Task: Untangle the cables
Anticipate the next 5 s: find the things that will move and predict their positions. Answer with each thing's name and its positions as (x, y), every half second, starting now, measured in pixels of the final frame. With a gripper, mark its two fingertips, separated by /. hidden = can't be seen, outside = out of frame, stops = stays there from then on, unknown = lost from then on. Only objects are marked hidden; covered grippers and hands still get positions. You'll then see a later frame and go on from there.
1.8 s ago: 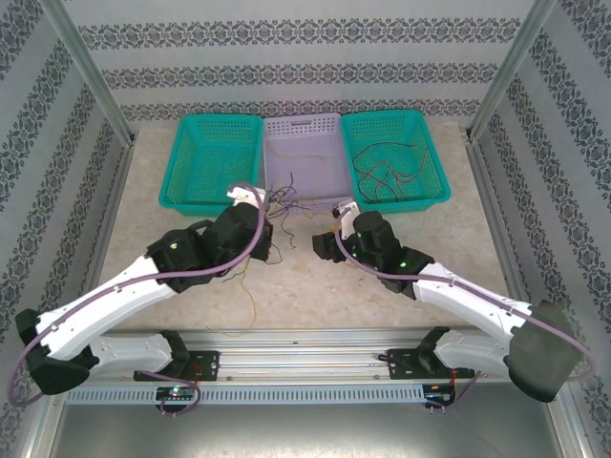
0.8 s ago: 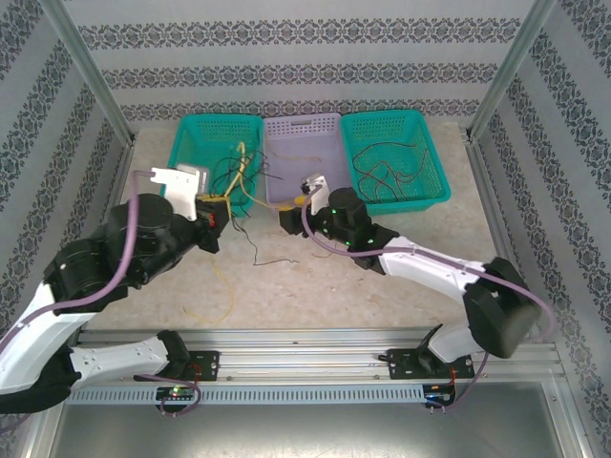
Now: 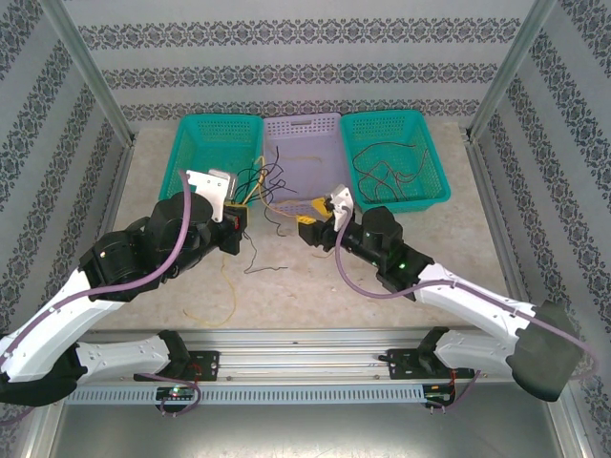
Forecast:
yellow cable: (282, 206) (286, 212) (304, 209) (319, 188) (329, 138) (332, 98) (313, 116) (309, 168) (305, 166) stops
yellow cable: (228, 248) (233, 250) (232, 256) (231, 260) (229, 260) (227, 260) (228, 261) (230, 262) (236, 265) (249, 267) (266, 269)
black cable: (260, 204) (264, 206) (266, 211) (266, 215) (264, 217) (263, 220) (263, 222) (265, 224) (269, 227) (279, 228) (291, 227)
tangle of black cables: (266, 199) (270, 200) (273, 205) (274, 208) (272, 212) (270, 215) (271, 218) (274, 220) (278, 224) (288, 224) (300, 221)
robot's left gripper: (244, 208)/(245, 208) (250, 211)/(250, 211) (253, 216)/(253, 216) (250, 224)/(250, 225) (246, 219)/(246, 219) (248, 223)/(249, 223) (248, 225)/(249, 225) (252, 227)/(252, 228) (258, 230)/(258, 230) (276, 228)/(276, 228) (290, 228)/(290, 228)
robot's right gripper: (297, 217)/(311, 204) (300, 230)/(315, 215) (310, 213)/(310, 213) (386, 182)/(386, 182) (395, 124)/(395, 124) (340, 34)/(340, 34) (311, 75)/(311, 75) (310, 130)/(313, 130) (308, 129)/(322, 128) (318, 190)/(333, 183) (309, 228)/(322, 220)

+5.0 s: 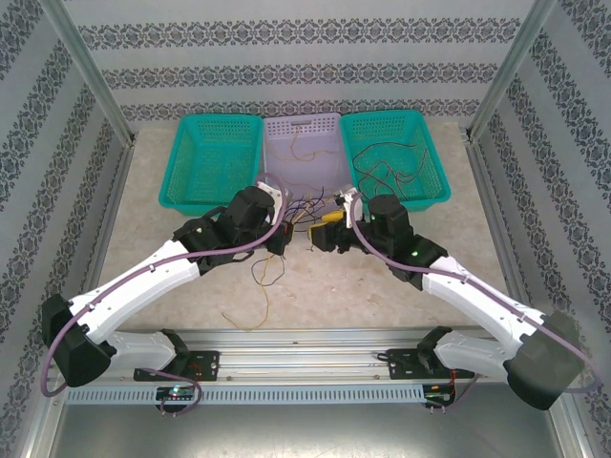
yellow cable: (266, 269) (270, 263) (273, 258) (277, 252) (267, 216) (276, 167) (307, 119) (313, 150) (310, 162) stops
black cable: (291, 227) (318, 234) (345, 240) (372, 247) (390, 250) (397, 250) (389, 248) (386, 254) (384, 254) (379, 254) (377, 248)
tangle of black cables: (300, 221) (321, 232) (343, 243) (365, 254) (380, 255) (385, 254) (379, 252) (381, 254) (379, 253) (376, 253) (373, 251)
robot's left gripper: (290, 228)/(290, 228) (292, 228)/(292, 228) (298, 219)/(298, 219) (279, 228)/(279, 228) (249, 218)/(249, 218) (264, 140)/(264, 140) (295, 103)/(295, 103) (304, 136)/(304, 136) (291, 146)/(299, 147) (279, 136)/(307, 135) (275, 143)/(304, 140)
robot's right gripper: (309, 229)/(322, 220) (318, 220)/(318, 220) (374, 216)/(374, 216) (415, 216)/(415, 216) (425, 218)/(425, 218) (409, 221)/(409, 221) (402, 226)/(402, 226) (397, 231)/(397, 231) (395, 231)/(395, 231) (393, 232)/(393, 232) (390, 219)/(390, 219)

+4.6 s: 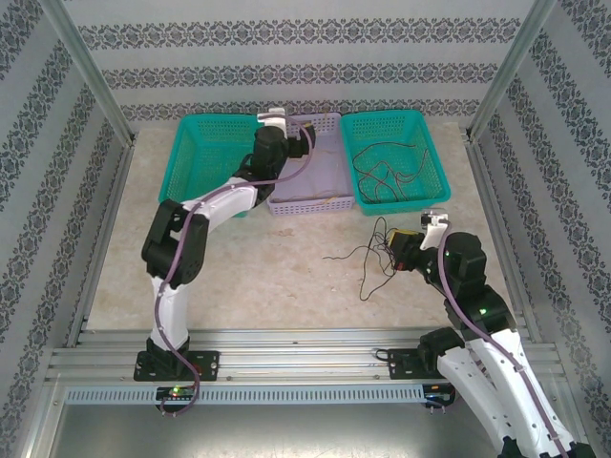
black cable: (378, 254) (376, 246) (374, 248) (371, 250) (362, 254) (348, 244) (334, 241) (318, 235) (300, 227) (276, 228) (278, 229)
tangle of black cables: (375, 253) (372, 250) (373, 253) (372, 256) (368, 255) (364, 259) (358, 259) (346, 257) (343, 250) (305, 252) (296, 254)
robot's left gripper: (274, 128)/(305, 127) (284, 162)/(312, 161) (325, 237)/(346, 246) (336, 251)/(354, 264) (352, 258)/(359, 263) (336, 247)/(336, 247) (318, 253)/(318, 253) (300, 241)/(300, 241) (275, 225)/(275, 225) (253, 219)/(254, 219) (279, 225)/(279, 225)
robot's right gripper: (392, 232)/(392, 232) (389, 216)/(389, 216) (385, 213)/(385, 213) (384, 213)/(384, 213) (380, 216)/(380, 216) (389, 233)/(392, 234) (371, 233)/(384, 234) (381, 226)/(399, 227) (405, 227)/(430, 233) (414, 221)/(441, 230) (337, 228)/(356, 223)

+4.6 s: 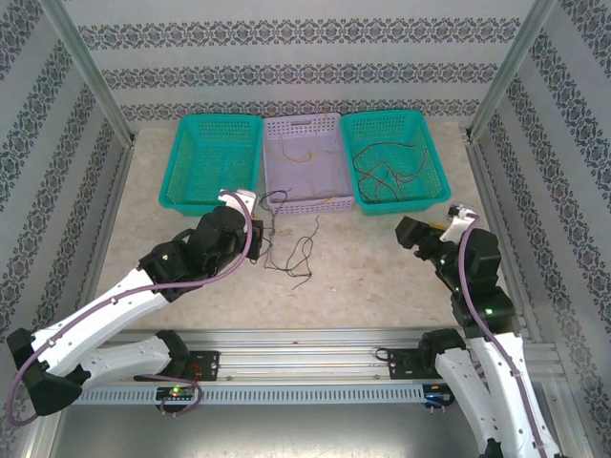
black cable: (271, 229) (280, 229) (289, 230) (298, 231) (306, 234) (310, 238) (301, 247) (295, 252) (284, 260) stops
tangle of black cables: (295, 253) (297, 254) (298, 256) (317, 256) (347, 256) (361, 261) (357, 261) (354, 260) (351, 269) (342, 277) (342, 280)
robot's left gripper: (258, 220)/(258, 220) (281, 226)/(282, 227) (290, 227)/(290, 228) (283, 227)/(283, 227) (285, 220)/(285, 220) (299, 232)/(299, 232) (290, 248)/(290, 248) (284, 256)/(284, 256) (279, 252)/(279, 252) stops
robot's right gripper: (402, 218)/(426, 225) (331, 228)/(350, 222) (310, 223)/(328, 216) (337, 210)/(337, 210) (377, 222)/(377, 222) (392, 213)/(392, 213) (368, 211)/(368, 211) (354, 213)/(368, 210) (383, 208)/(403, 212) (324, 248)/(337, 239) (304, 266)/(320, 253)

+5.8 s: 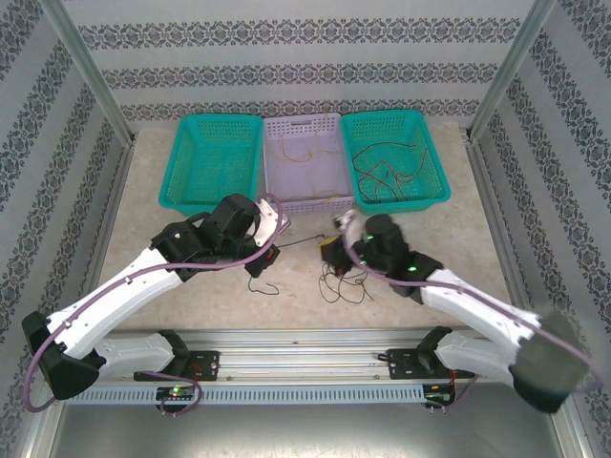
black cable: (282, 254) (271, 233) (239, 193) (224, 165) (233, 169) (233, 173) (231, 173) (231, 175) (231, 177) (230, 180) (230, 183)
tangle of black cables: (344, 279) (350, 272) (351, 269) (353, 263) (357, 252) (355, 247) (353, 247) (353, 249) (352, 252) stops
robot's left gripper: (276, 251)/(276, 251) (254, 228)/(254, 228) (212, 153)/(212, 153) (189, 129)/(189, 129) (202, 151)/(215, 149) (197, 152)/(230, 143) (193, 162)/(226, 151) (188, 158)/(222, 147) (203, 173)/(215, 171) (206, 171)/(215, 170) (209, 178)/(209, 178)
robot's right gripper: (317, 247)/(317, 247) (400, 207)/(400, 207) (398, 202)/(398, 202) (396, 193)/(396, 193) (391, 159)/(391, 159) (379, 137)/(379, 137) (379, 139)/(379, 139) (374, 147)/(374, 147) (366, 152)/(366, 152) (360, 155)/(360, 155) (353, 161)/(353, 161)

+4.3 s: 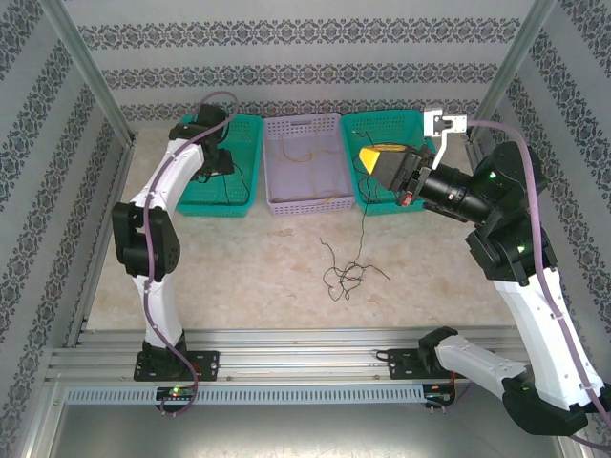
tangle of black cables: (352, 253) (351, 254) (349, 256) (348, 267) (348, 272) stops
robot's left gripper: (199, 174)/(222, 170) (210, 175)/(210, 175) (195, 183)/(228, 173) (194, 183)/(223, 166) (193, 170)/(220, 149) (193, 171)/(219, 148) (190, 171)/(213, 145) (178, 158)/(199, 130) (161, 173)/(185, 145) (190, 213)/(221, 194) (247, 247)/(281, 244)
robot's right gripper: (362, 153)/(362, 153) (356, 158)/(356, 158) (347, 167)/(348, 166) (324, 186)/(330, 182) (265, 201)/(280, 190) (212, 190)/(227, 178) (213, 172)/(213, 172) (212, 172)/(213, 172) (200, 160)/(218, 155) (275, 145)/(298, 141) (361, 223)/(387, 223)

